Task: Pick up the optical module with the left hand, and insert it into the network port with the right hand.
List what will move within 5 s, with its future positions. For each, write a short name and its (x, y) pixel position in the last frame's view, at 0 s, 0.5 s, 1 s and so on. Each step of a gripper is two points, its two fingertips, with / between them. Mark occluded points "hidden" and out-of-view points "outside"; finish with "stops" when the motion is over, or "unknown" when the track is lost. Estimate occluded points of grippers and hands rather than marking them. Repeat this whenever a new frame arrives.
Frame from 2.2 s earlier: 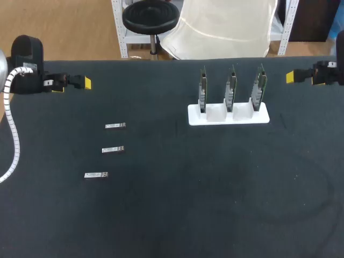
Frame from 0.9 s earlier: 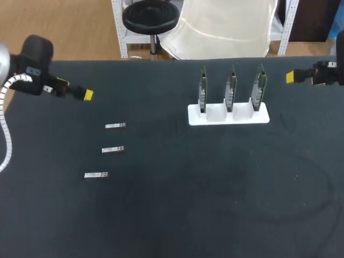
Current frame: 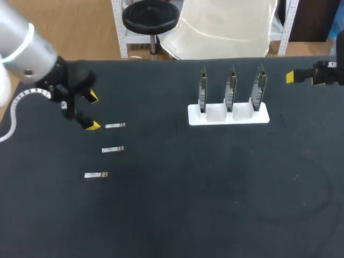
silver optical module: (116, 126) (116, 126) (116, 126) (116, 126) (116, 126) (116, 126) (115, 99) (114, 67) (118, 39) (143, 33) (169, 36)
robot's left gripper: (95, 102)/(97, 127) (107, 107)/(103, 131) (107, 111)/(106, 135) (108, 116)/(108, 140) (108, 117)/(109, 141) (108, 121)/(109, 137) (107, 125)/(108, 128) (97, 88)/(99, 90) (110, 42)/(113, 44) (137, 40)/(140, 43) (167, 44)/(168, 47)

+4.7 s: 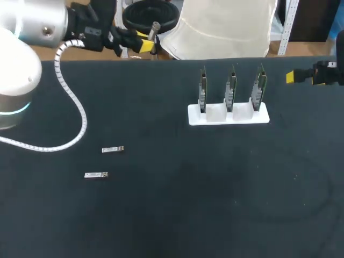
silver optical module: (153, 33) (180, 38) (198, 46) (211, 48) (210, 47) (209, 48) (208, 50) stops
robot's left gripper: (148, 42)/(150, 45) (177, 45)/(178, 48) (197, 53)/(198, 56) (210, 55)/(210, 58) (210, 53)/(210, 56) (207, 54)/(208, 57) (206, 56)/(207, 59) stops
robot's right gripper: (289, 80)/(312, 82) (289, 80)/(312, 82) (289, 80)/(312, 82) (289, 80)/(312, 82) (289, 80)/(312, 82) (289, 80)/(312, 82) (289, 80)/(312, 82) (288, 79)/(312, 79) (282, 59)/(303, 47) (252, 59)/(263, 39) (238, 61)/(238, 39)

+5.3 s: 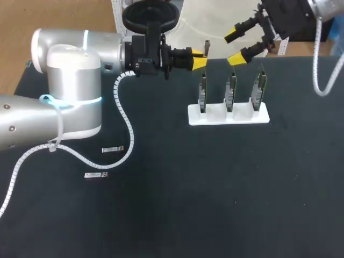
silver optical module: (206, 51) (206, 51) (206, 51) (206, 51) (206, 51) (206, 52) (206, 55) (206, 57) stops
robot's left gripper: (205, 57)/(205, 60) (205, 57)/(205, 60) (205, 57)/(205, 60) (205, 57)/(205, 60) (205, 57)/(205, 60) (205, 57)/(205, 60) (204, 59)/(205, 63) (201, 53)/(205, 74) (186, 67)/(192, 87) (194, 73)/(198, 94) (191, 75)/(195, 95)
robot's right gripper: (229, 60)/(225, 41) (222, 58)/(214, 41) (215, 58)/(208, 40) (211, 57)/(204, 38) (208, 54)/(202, 36) (206, 50)/(204, 43) (204, 52)/(203, 49) (205, 54)/(204, 51) stops

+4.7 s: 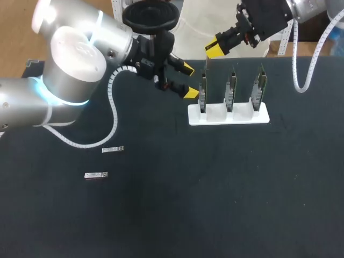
silver optical module: (207, 59) (207, 59) (209, 59) (209, 61) (206, 64) (205, 64) stops
robot's right gripper: (208, 54)/(207, 51) (208, 54)/(207, 51) (209, 55)/(208, 52) (209, 57)/(208, 54) (206, 60)/(205, 57) (204, 60)/(203, 57) stops

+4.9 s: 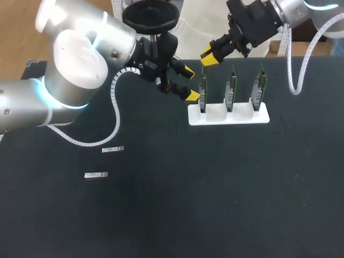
silver optical module: (204, 66) (204, 66) (204, 66) (204, 67) (204, 67) (203, 67) (203, 66) (203, 67) (203, 68) (203, 70) (203, 74)

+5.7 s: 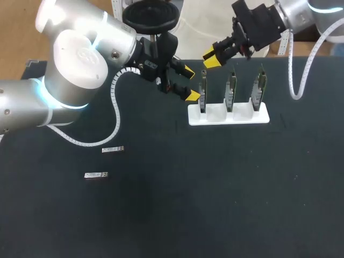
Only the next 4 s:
robot's right gripper: (205, 64)/(204, 59) (202, 64)/(202, 64) (202, 68)/(202, 67) (202, 70)/(202, 70) (201, 68)/(201, 68) (217, 58)/(217, 58) (238, 62)/(238, 62) (244, 68)/(244, 68) (245, 72)/(244, 71)

